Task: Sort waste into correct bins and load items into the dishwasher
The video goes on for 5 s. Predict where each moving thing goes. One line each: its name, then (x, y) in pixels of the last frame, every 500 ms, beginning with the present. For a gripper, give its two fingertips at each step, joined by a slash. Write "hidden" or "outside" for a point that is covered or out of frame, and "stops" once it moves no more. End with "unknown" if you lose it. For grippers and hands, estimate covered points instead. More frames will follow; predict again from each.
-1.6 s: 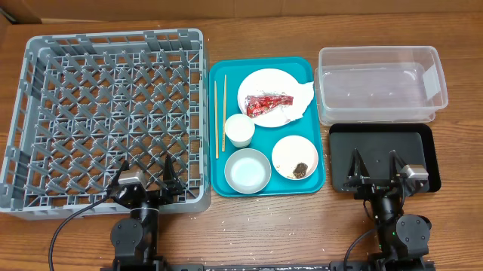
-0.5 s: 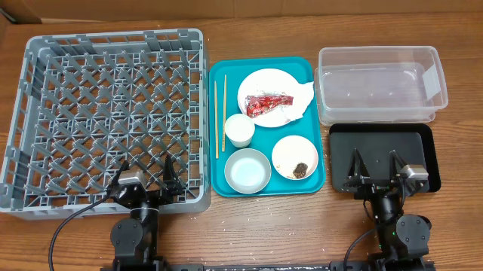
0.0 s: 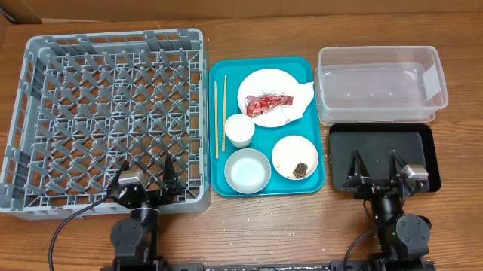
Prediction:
robot's left gripper: (128, 162)/(167, 156) (128, 162)/(167, 156) (128, 162)/(167, 157) (128, 162)/(167, 156) (128, 162)/(167, 156) (128, 162)/(167, 157) (128, 162)/(167, 157) (128, 162)/(167, 156) (136, 156)/(176, 157) (113, 135)/(164, 140) (123, 105)/(171, 111)
robot's right gripper: (355, 150)/(391, 152) (355, 150)/(391, 152) (355, 150)/(391, 152) (355, 150)/(391, 152) (355, 150)/(391, 152) (355, 150)/(391, 152) (355, 150)/(391, 152) (355, 150)/(391, 152) (355, 150)/(391, 152) (355, 150)/(391, 152) (347, 152)/(382, 149)

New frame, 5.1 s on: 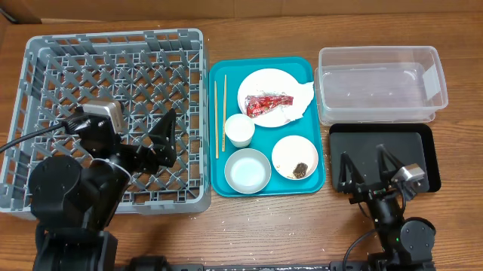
red foil wrapper: (268, 104) (268, 104) (268, 104) (268, 104) (268, 104) (267, 104) (267, 105) (271, 93) (293, 65) (324, 54) hidden
crumpled white napkin: (299, 101) (299, 101) (299, 101) (299, 101) (299, 101) (299, 101) (299, 101) hidden (289, 76) (298, 76) (326, 82)
robot's left gripper: (124, 105)/(172, 111) (128, 105)/(174, 111) (132, 116)/(177, 120) (133, 118)/(177, 121) (135, 123)/(179, 126) stops
robot's right gripper: (344, 154)/(378, 146) (343, 153)/(378, 139) (322, 97)/(354, 91) (257, 74)/(289, 72) (268, 73)/(304, 71) (263, 97)/(294, 87) (262, 105)/(283, 98) (274, 99)/(274, 99) (295, 47)/(295, 47) (372, 54)/(372, 54) (361, 62)/(388, 74)

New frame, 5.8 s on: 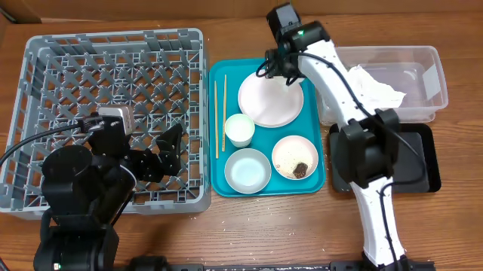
pale pink bowl: (295, 157) (295, 157) (295, 157) (295, 157) (295, 157) (295, 157) (295, 157) (296, 158) (304, 155) (322, 147) (340, 139)
brown food scrap: (300, 170) (300, 170) (300, 170) (300, 170) (300, 170) (300, 170) (300, 170) (302, 171) (309, 168) (326, 160) (343, 151)
white rice grains: (294, 160) (294, 160) (294, 160) (294, 160) (294, 160) (294, 160) (294, 160) (295, 161) (304, 159) (321, 151) (339, 142)
robot's right gripper: (274, 70)/(298, 70) (273, 75)/(293, 74) (278, 84)/(286, 84) (293, 66)/(293, 66) (351, 74)/(381, 88) (312, 79)/(346, 89) (272, 139)/(293, 144) (270, 155)/(283, 157) (277, 160)/(281, 160) (284, 162)/(284, 162) (308, 140)/(308, 140)

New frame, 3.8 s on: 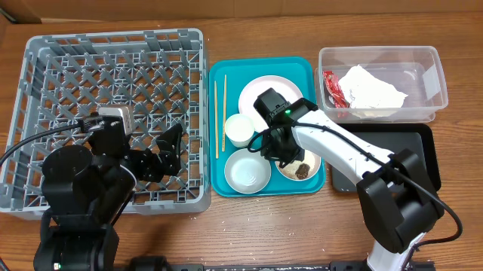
pale pink bowl: (297, 159) (315, 150) (333, 142) (348, 136) (355, 139) (362, 142) (371, 137) (378, 131) (379, 131) (377, 133) (375, 140)
brown food scrap: (303, 172) (320, 163) (337, 154) (350, 148) hidden hidden hidden (390, 178) stops
white rice grains: (297, 162) (314, 154) (332, 146) (348, 141) (359, 151) (371, 161) (375, 164) (378, 164) stops
robot's right gripper: (275, 157)/(280, 158) (281, 162)/(281, 162) (289, 150)/(289, 150) (328, 130)/(328, 130) (350, 135)/(350, 135) (360, 138)/(360, 138) (378, 131)/(378, 131) (382, 127)/(382, 127) (383, 125)/(383, 125) (382, 126)/(382, 126) (379, 132)/(379, 132)

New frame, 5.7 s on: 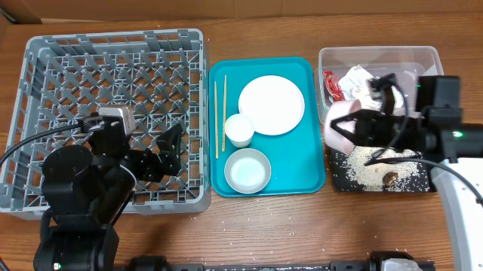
pale pink bowl: (343, 126) (350, 126) (362, 130) (373, 134) (380, 135) (380, 137) (378, 142) (323, 141) (310, 150) (298, 160) (295, 163)
robot's right gripper: (330, 124)/(330, 124) (336, 121)/(336, 121) (374, 127)/(374, 127) (382, 125)/(382, 125) (390, 124)/(390, 124) (389, 126)/(389, 126) (384, 131)/(384, 131) (320, 139)/(320, 139) (288, 158)/(288, 158) (278, 162)/(279, 162) (270, 163)/(281, 163)

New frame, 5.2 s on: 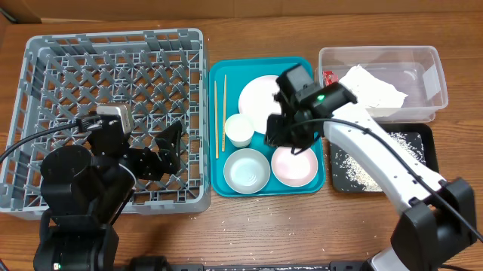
white cup: (240, 130) (240, 130) (241, 130) (244, 122) (248, 106) (248, 99) (243, 98) (239, 96) (208, 108) (172, 146) (171, 172)
robot's left gripper: (135, 121)/(178, 124) (140, 108)/(180, 106) (139, 113)/(175, 104) (145, 113)/(178, 103) (200, 100)/(216, 101) (239, 102)/(238, 102) (243, 104)/(242, 104) (242, 104)/(241, 104) (199, 102)/(214, 100) (150, 166)/(176, 159) (161, 187)/(184, 180)
robot's right gripper: (265, 141)/(280, 142) (255, 121)/(271, 124) (251, 126)/(265, 129) (255, 133)/(255, 133) (277, 93)/(277, 93) (259, 100)/(259, 100) (254, 101)/(254, 101) (247, 102)/(255, 103) (287, 97)/(308, 106) (295, 104)/(320, 114) (296, 106)/(323, 116)

